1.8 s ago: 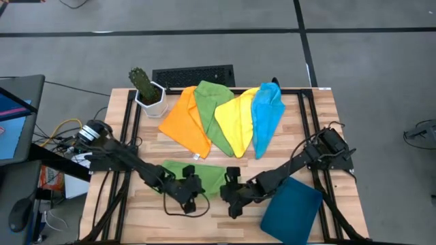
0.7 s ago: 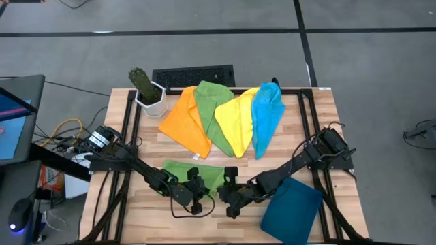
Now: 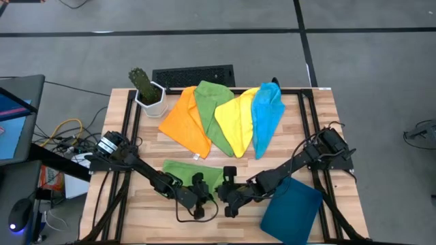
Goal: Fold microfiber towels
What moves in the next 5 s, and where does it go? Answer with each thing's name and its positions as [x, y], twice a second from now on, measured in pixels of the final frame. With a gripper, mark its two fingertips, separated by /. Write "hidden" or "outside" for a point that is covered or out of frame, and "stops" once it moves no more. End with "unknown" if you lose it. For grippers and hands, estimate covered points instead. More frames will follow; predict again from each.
robot's left gripper: [214, 198]/[214, 198] [214, 198]/[214, 198] [204, 197]/[204, 197] [197, 190]/[197, 190] [197, 189]/[197, 189] stops
robot's right gripper: [215, 190]/[215, 189] [212, 196]/[211, 195] [211, 198]/[211, 197] [209, 197]/[208, 196] [208, 198]/[208, 197] [208, 199]/[208, 198] [202, 200]/[200, 192] [215, 203]/[214, 194] [227, 210]/[227, 201] [235, 207]/[235, 199] [231, 198]/[231, 197]

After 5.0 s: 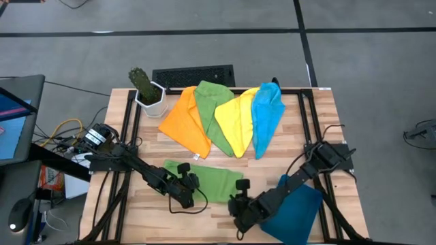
light green microfiber towel: [202, 182] [198, 182] [198, 182] [199, 182] [198, 182] [196, 183] [194, 183] stops
robot's left gripper: [198, 186]/[198, 186] [198, 185]/[198, 185] [207, 190]/[207, 190] [213, 199]/[213, 199] [217, 204]/[217, 204] [216, 205]/[216, 205] [204, 206]/[204, 206] [197, 196]/[197, 196] stops
robot's right gripper: [231, 198]/[231, 197] [214, 193]/[214, 192] [225, 199]/[225, 198] [225, 199]/[225, 198] [222, 199]/[222, 198] [212, 199]/[212, 198] [210, 199]/[210, 198] [207, 199]/[207, 198] [207, 201]/[207, 198] [206, 204]/[204, 194] [228, 199]/[227, 190]

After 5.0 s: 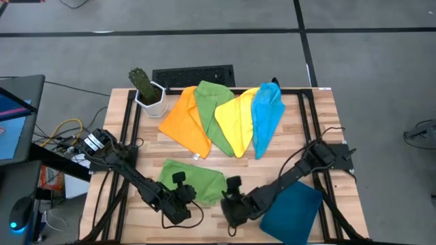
robot's left gripper: [196, 193]/[196, 193] [196, 193]/[196, 193] [196, 193]/[196, 193] [196, 193]/[196, 193] [187, 187]/[187, 187] [183, 179]/[183, 179] [176, 180]/[176, 180] [172, 178]/[172, 178] [152, 185]/[152, 185] [156, 186]/[159, 188] [155, 186]/[161, 189]
robot's right gripper: [228, 199]/[227, 190] [227, 194]/[227, 189] [222, 190]/[222, 189] [211, 176]/[210, 174] [204, 172]/[202, 165] [206, 184]/[205, 176] [195, 197]/[195, 191] [194, 197]/[194, 192] [200, 200]/[199, 194] stops

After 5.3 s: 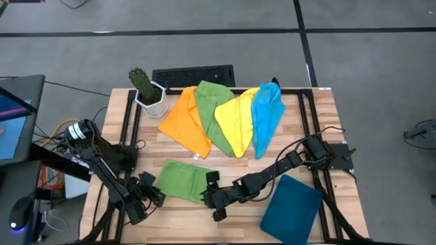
light green microfiber towel: [188, 182] [188, 182] [188, 181] [189, 181] [192, 182] [195, 183] [198, 184] [201, 185] stops
robot's left gripper: [157, 188]/[160, 189] [161, 185]/[161, 185] [162, 184]/[162, 184] [164, 183]/[164, 183] [177, 187]/[178, 187] [188, 191]/[188, 191] [192, 191]/[192, 191] [199, 196]/[199, 196] [202, 195]/[202, 195] [203, 197]/[204, 197] [202, 195]/[204, 200]
robot's right gripper: [200, 200]/[199, 194] [193, 200]/[192, 196] [190, 197]/[190, 194] [188, 194]/[188, 192] [198, 192]/[199, 190] [200, 190]/[200, 188] [202, 189]/[202, 187] [211, 191]/[211, 188] [214, 191]/[215, 188] stops

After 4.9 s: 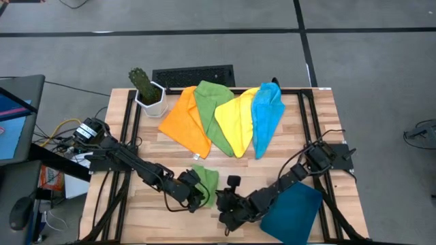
robot's left gripper: [203, 195]/[205, 198] [196, 198]/[198, 204] [191, 189]/[193, 195] [187, 187]/[189, 191] [187, 188]/[189, 191] [187, 189]/[188, 192] [187, 188]/[188, 192] [187, 188]/[188, 192] [187, 189]/[188, 192] [189, 192]/[190, 195] [191, 192]/[192, 196]
robot's right gripper: [216, 192]/[216, 190] [205, 195]/[205, 193] [197, 191]/[197, 189] [196, 187]/[197, 185] [192, 179]/[193, 176] [211, 180]/[211, 177] [192, 171]/[192, 169] [200, 176]/[200, 174] [215, 185]/[215, 183] [205, 181]/[206, 178] [214, 177]/[215, 175]

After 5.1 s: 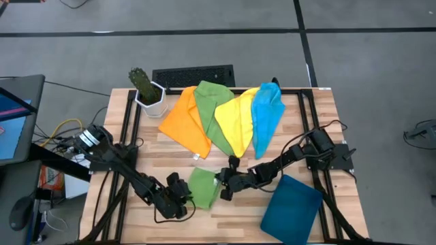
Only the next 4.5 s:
light green microfiber towel: [203, 189] [203, 189] [204, 189] [204, 189] [204, 189] [205, 189] [211, 186] [232, 200] [258, 223] [276, 226]
robot's left gripper: [191, 193]/[192, 197] [193, 195]/[194, 198] [193, 195]/[194, 199] [192, 187]/[193, 190] [187, 182]/[188, 186] [187, 183]/[188, 187] [186, 183]/[187, 187] [186, 183]/[187, 187] [186, 181]/[188, 185] [190, 174]/[191, 178]
robot's right gripper: [215, 176]/[216, 174] [204, 198]/[204, 195] [206, 205]/[206, 202] [211, 172]/[213, 164] [204, 176]/[206, 165] [209, 178]/[209, 174] [214, 173]/[214, 173] [234, 194]/[234, 193] [268, 222]/[269, 221] [287, 220]/[287, 219]

